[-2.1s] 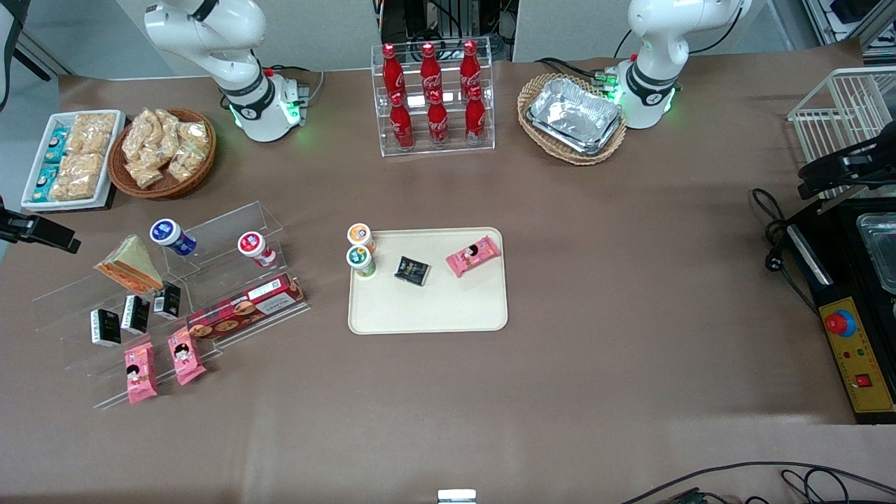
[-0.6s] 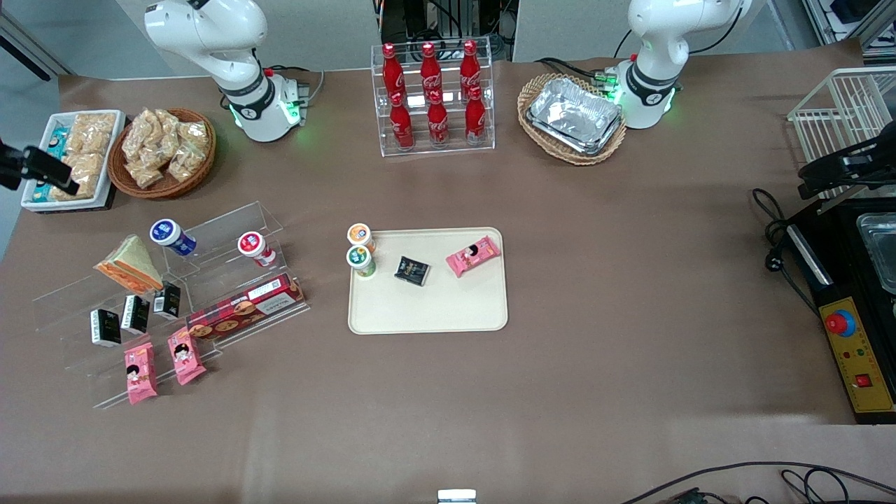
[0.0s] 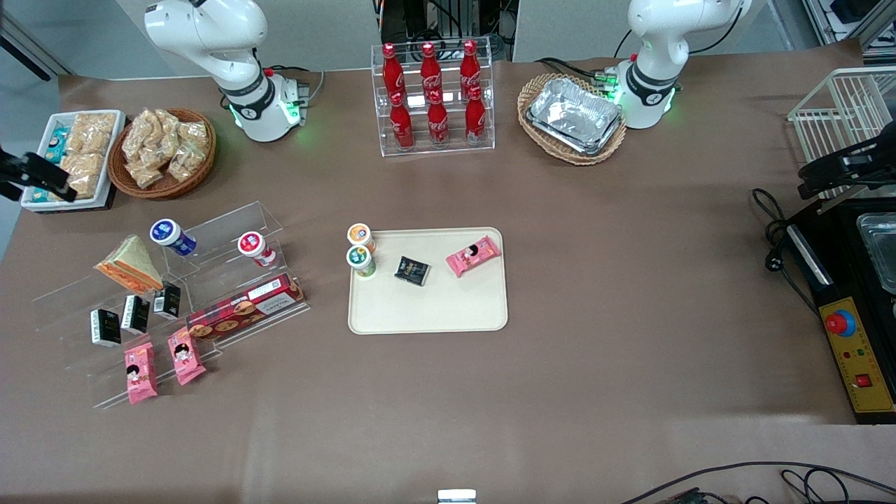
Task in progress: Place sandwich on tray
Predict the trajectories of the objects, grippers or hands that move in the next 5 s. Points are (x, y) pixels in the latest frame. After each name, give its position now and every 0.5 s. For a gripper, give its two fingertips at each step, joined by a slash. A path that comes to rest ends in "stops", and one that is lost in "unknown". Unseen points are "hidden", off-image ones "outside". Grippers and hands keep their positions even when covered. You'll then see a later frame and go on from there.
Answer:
wrapped triangular sandwich: (130, 265) (130, 265) (130, 265) (130, 265) (130, 265) (130, 265) (130, 265) (130, 265) (120, 261) (98, 252) (99, 236)
gripper: (27, 198)/(76, 199) (49, 232)/(97, 229) (70, 252)/(115, 247) (76, 254)/(121, 249) (83, 261)/(127, 256) (89, 274)/(133, 267) (94, 276)/(138, 268) (104, 271)/(145, 262) (119, 269)/(137, 265) (96, 258)/(106, 255) (67, 234)/(77, 234)

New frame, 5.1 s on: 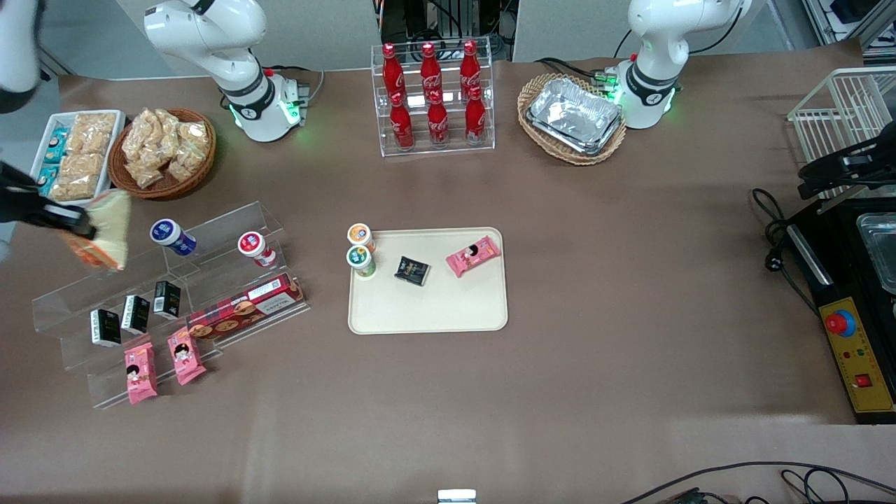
wrapped triangular sandwich: (101, 232) (215, 227) (316, 244) (376, 273) (405, 292) (418, 305) (427, 313) stops
gripper: (88, 233)/(97, 234) (194, 225)/(201, 231) (307, 240)/(310, 248) (369, 271)/(369, 280) (389, 291)/(388, 299) (401, 299)/(399, 307) (409, 314)/(407, 321) (418, 309)/(416, 317) stops

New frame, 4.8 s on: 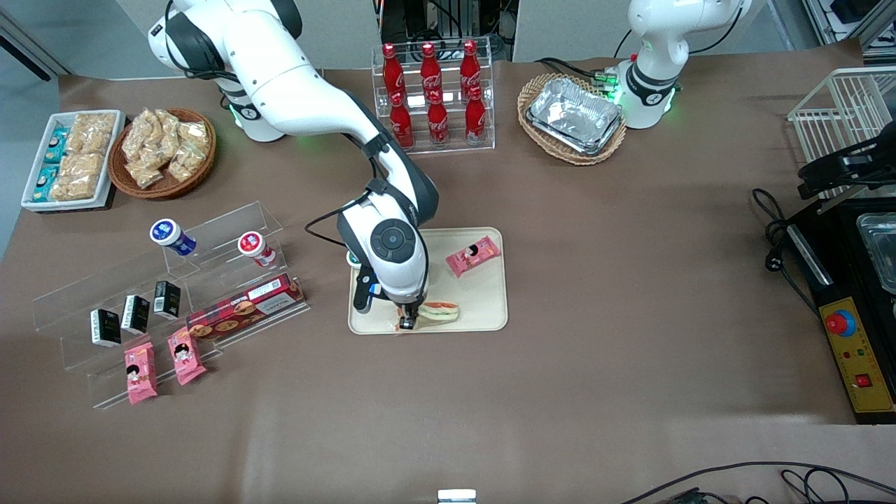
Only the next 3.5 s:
gripper: (415, 309)/(414, 316) (422, 300)/(421, 308) (419, 295)/(414, 324) (378, 259)/(380, 303) (300, 220)/(328, 257) (214, 221)/(261, 236) (127, 229)/(183, 229) (67, 214)/(124, 215)

